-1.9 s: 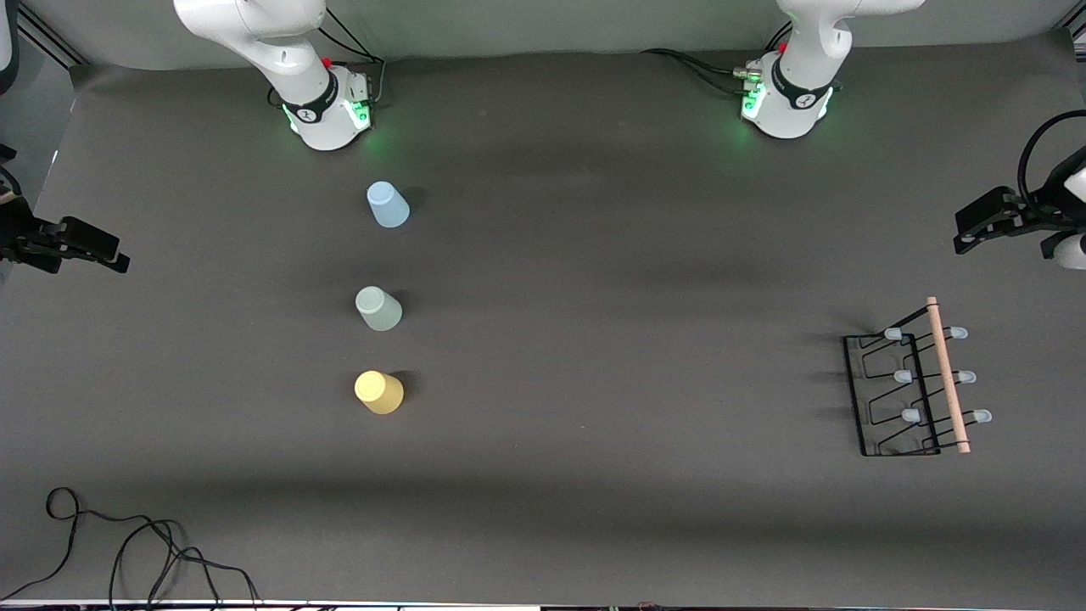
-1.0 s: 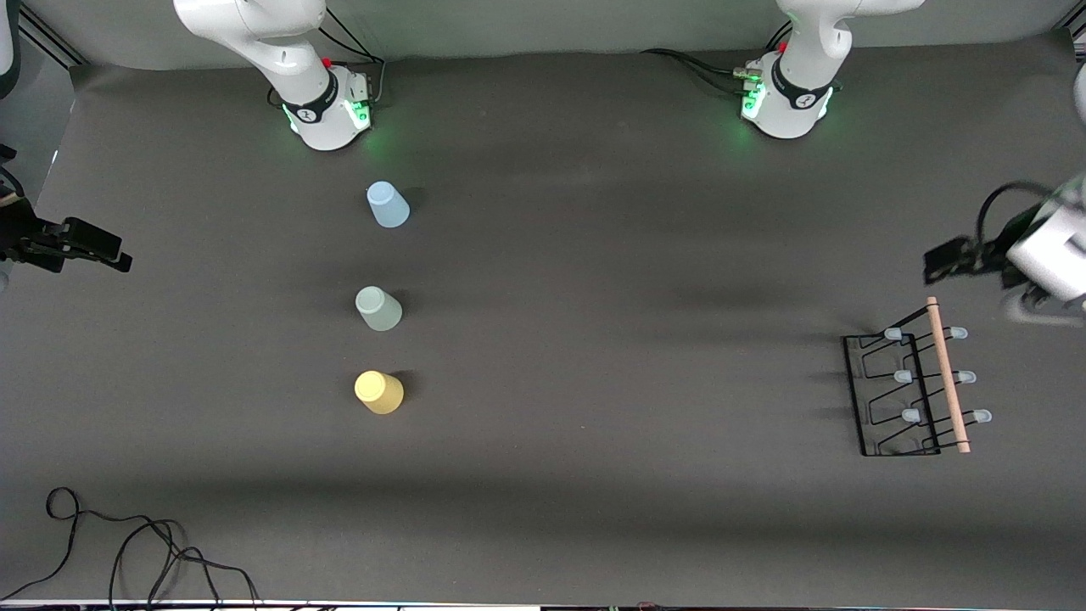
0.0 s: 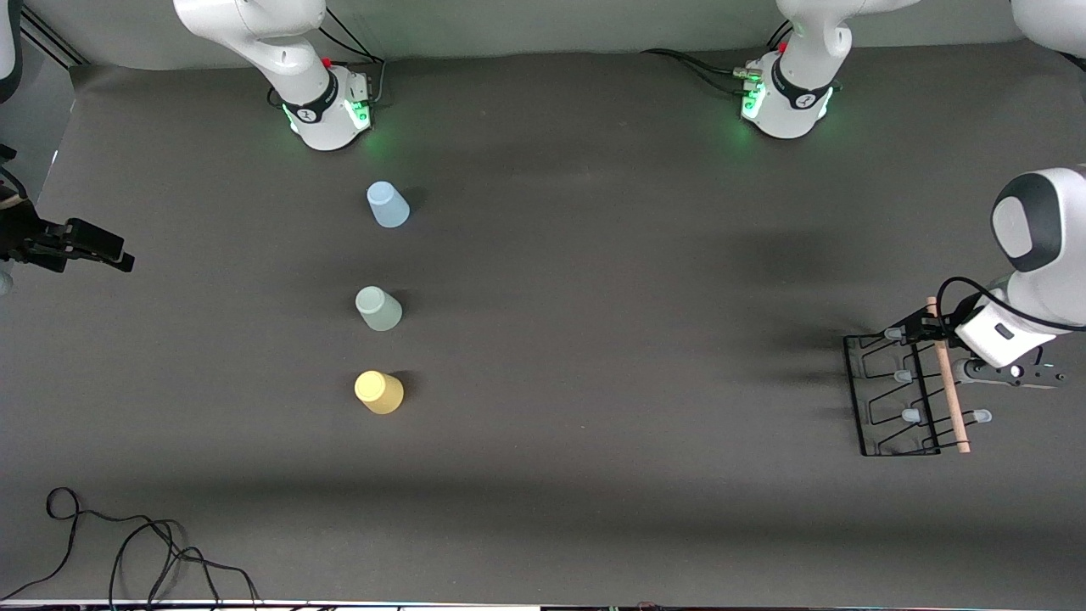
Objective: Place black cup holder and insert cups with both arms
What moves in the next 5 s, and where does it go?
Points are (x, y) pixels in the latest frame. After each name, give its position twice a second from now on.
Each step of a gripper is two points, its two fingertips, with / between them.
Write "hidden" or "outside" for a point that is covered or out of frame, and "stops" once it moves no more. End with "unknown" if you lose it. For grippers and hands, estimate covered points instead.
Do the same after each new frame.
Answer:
black wire cup holder with wooden handle: (911, 385) (911, 385) (906, 385) (854, 387) (747, 385) (627, 357) (578, 347) (545, 340) (534, 338) (523, 336) (516, 334)
robot's left gripper: (911, 335)/(949, 338) (919, 343)/(958, 344) (928, 344)/(937, 345) (876, 348)/(885, 348) (747, 337)/(756, 336) (624, 302)/(633, 301) (569, 287)/(578, 286) (521, 294)/(530, 294) (508, 297)/(517, 296) (500, 291)/(514, 291) (484, 292)/(532, 295)
robot's right gripper: (66, 266)/(129, 265) (67, 266)/(129, 266) (67, 266)/(129, 266) (67, 266)/(129, 266) (67, 266)/(129, 266) (67, 266)/(129, 266) (67, 266)/(130, 266) (68, 265)/(130, 265) (68, 265)/(131, 265) (71, 262)/(133, 262) (90, 260)/(152, 260)

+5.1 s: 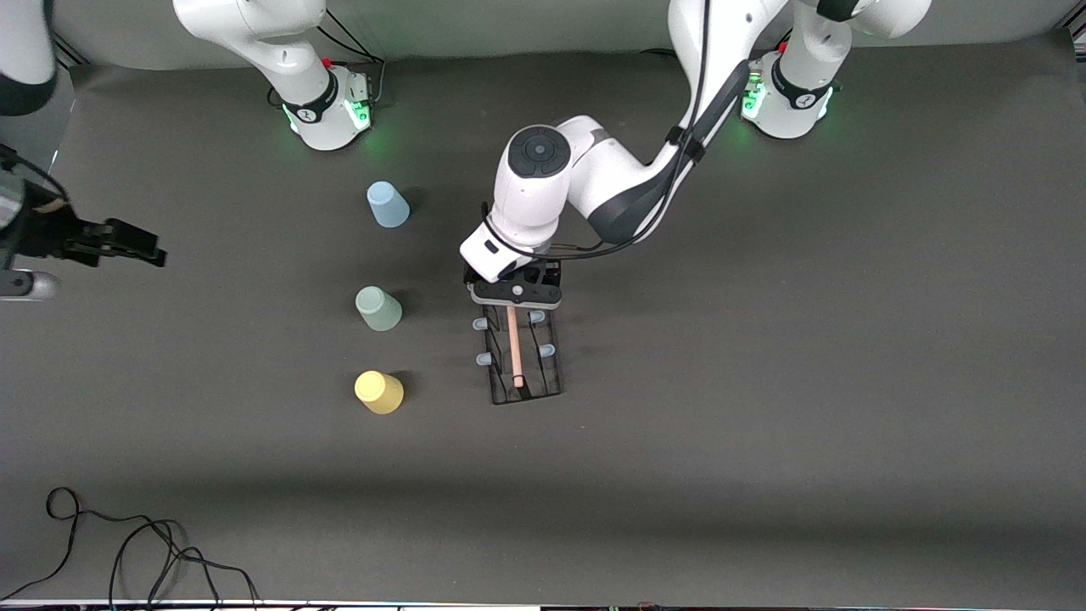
pale green cup: (378, 307) (378, 307) (378, 307) (378, 307) (380, 309) (375, 307) (397, 270) (460, 271) (472, 283) (477, 295) (477, 295)
robot's left gripper: (484, 292)/(535, 295) (545, 297)/(604, 296) (704, 300)/(768, 302) (839, 288)/(906, 291) (886, 273)/(957, 278) (924, 269)/(997, 274) (929, 265)/(1000, 270) (923, 268)/(994, 271) (917, 279)/(987, 279) stops
robot's right gripper: (102, 260)/(163, 260) (216, 268)/(273, 273) (300, 280)/(347, 286) (337, 294)/(379, 301) (358, 301)/(393, 307) (356, 298)/(385, 304) (384, 253)/(415, 264) (445, 258)/(475, 272) (452, 266)/(486, 283) (427, 276)/(471, 297) (309, 335)/(359, 347)

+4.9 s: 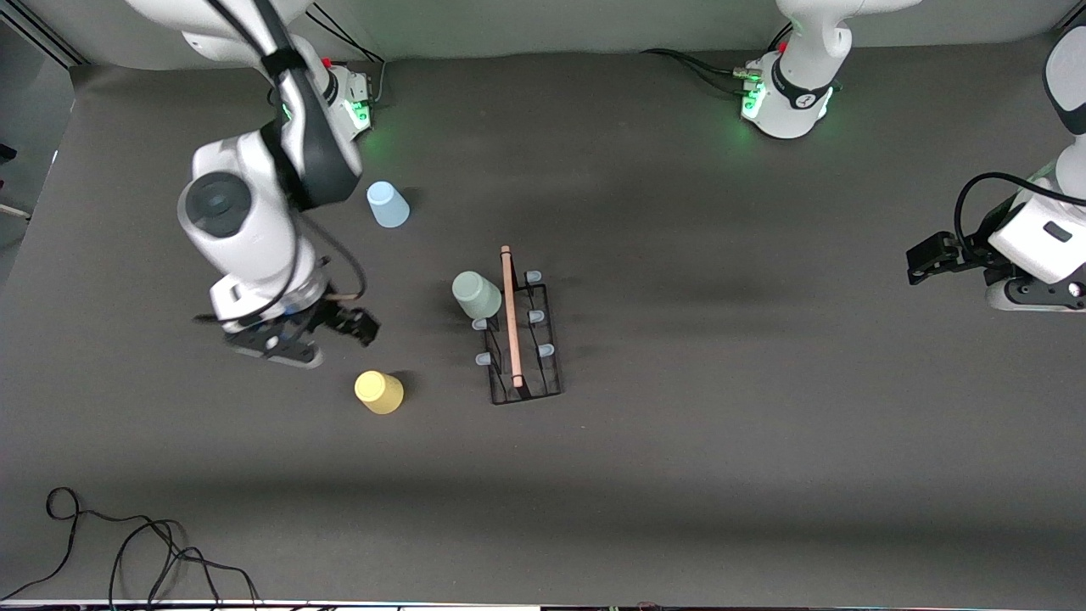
yellow cup: (378, 392) (378, 392) (378, 392) (380, 392) (383, 390) (412, 374) (469, 357) (486, 362) stops
robot's right gripper: (316, 328)/(367, 340) (324, 374)/(370, 383) (337, 386)/(380, 396) (350, 386)/(390, 396) (362, 386)/(392, 393) (396, 361)/(427, 372) (452, 344)/(482, 359) (450, 346)/(490, 369) (354, 330)/(404, 354) (194, 270)/(253, 284) (120, 265)/(186, 271)

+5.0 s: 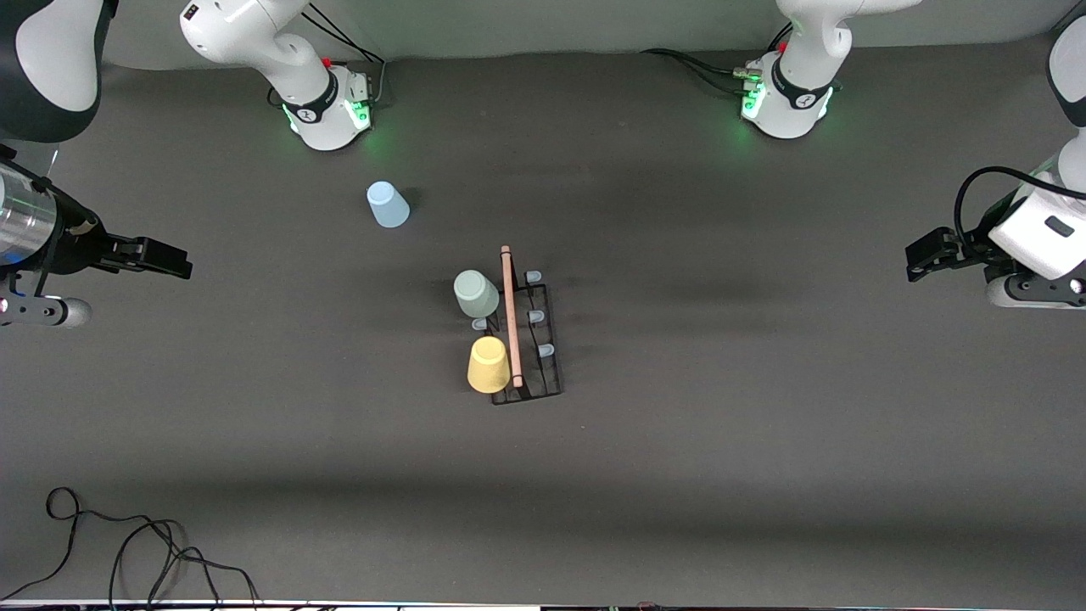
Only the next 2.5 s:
robot's right gripper: (121, 265)/(186, 271) (126, 267)/(192, 272) (117, 275)/(184, 278) (89, 261)/(156, 262) stops

